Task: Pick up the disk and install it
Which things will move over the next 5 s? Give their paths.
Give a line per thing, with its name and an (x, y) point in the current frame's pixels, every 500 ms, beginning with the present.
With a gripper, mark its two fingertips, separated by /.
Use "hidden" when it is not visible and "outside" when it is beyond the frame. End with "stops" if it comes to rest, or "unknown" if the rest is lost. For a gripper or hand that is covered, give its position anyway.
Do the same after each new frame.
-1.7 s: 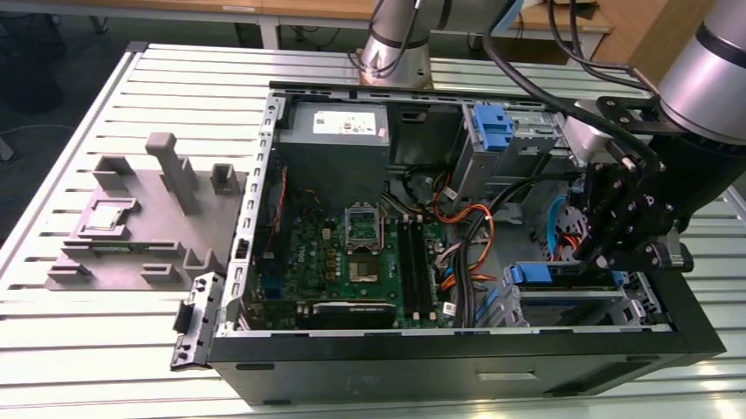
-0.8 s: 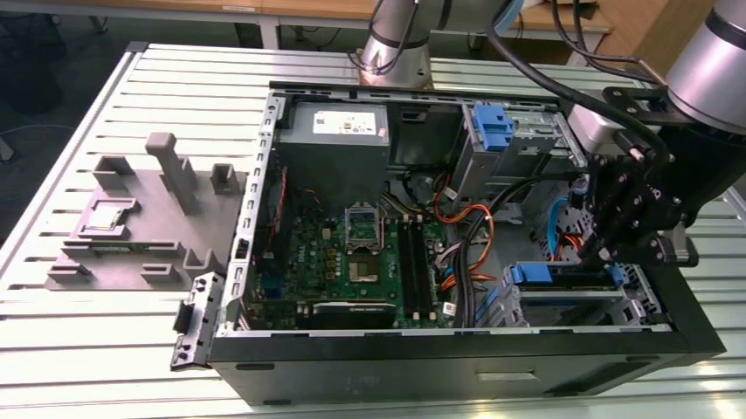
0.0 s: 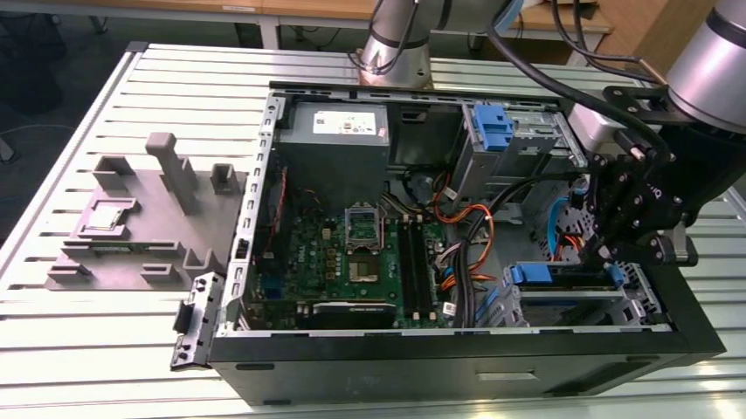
black robot gripper: (579, 256)/(584, 262) (579, 256)/(584, 262) (579, 256)/(584, 262) (579, 254)/(583, 260) (578, 252)/(583, 258) (578, 250)/(582, 257) (577, 248)/(582, 255) (575, 246)/(579, 253) (572, 243)/(577, 250) (573, 238)/(578, 245) (573, 233)/(577, 240)

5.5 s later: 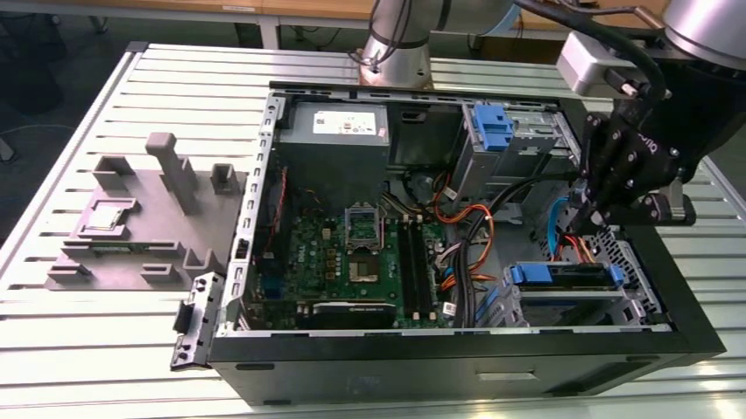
black robot gripper: (571, 228)/(576, 235) (571, 221)/(575, 228) (570, 213)/(575, 220) (570, 206)/(575, 213) (569, 203)/(574, 210) (568, 199)/(573, 206) (568, 196)/(572, 203) (567, 192)/(571, 199) (567, 187)/(571, 194) (567, 194)/(571, 201) (567, 197)/(571, 204)

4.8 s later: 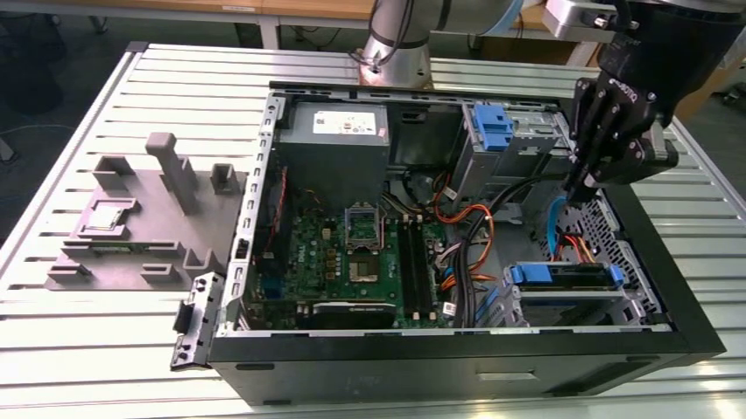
black robot gripper: (567, 198)/(571, 205) (567, 196)/(571, 203) (567, 194)/(571, 201) (567, 193)/(571, 200) (568, 196)/(572, 203) (569, 202)/(574, 209) (570, 207)/(574, 214) (569, 214)/(573, 221) (567, 222)/(572, 229) (565, 227)/(569, 234) (563, 232)/(567, 239)

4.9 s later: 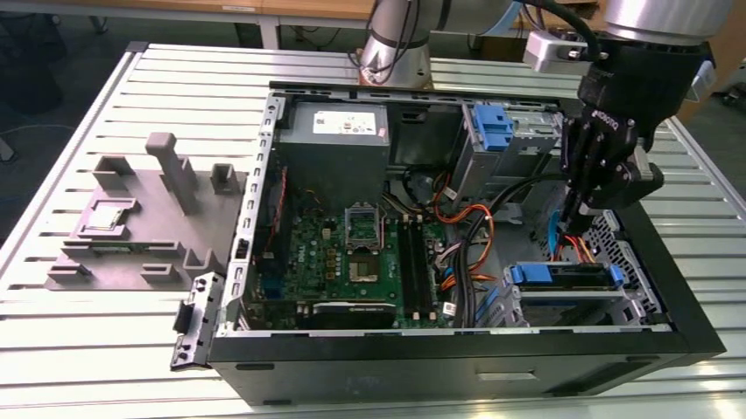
black robot gripper: (563, 230)/(568, 237) (560, 236)/(565, 243) (559, 239)/(564, 246) (558, 241)/(563, 247) (559, 244)/(564, 250) (560, 247)/(565, 253) (562, 251)/(566, 257) (562, 253)/(567, 259) (562, 255)/(567, 261) stops

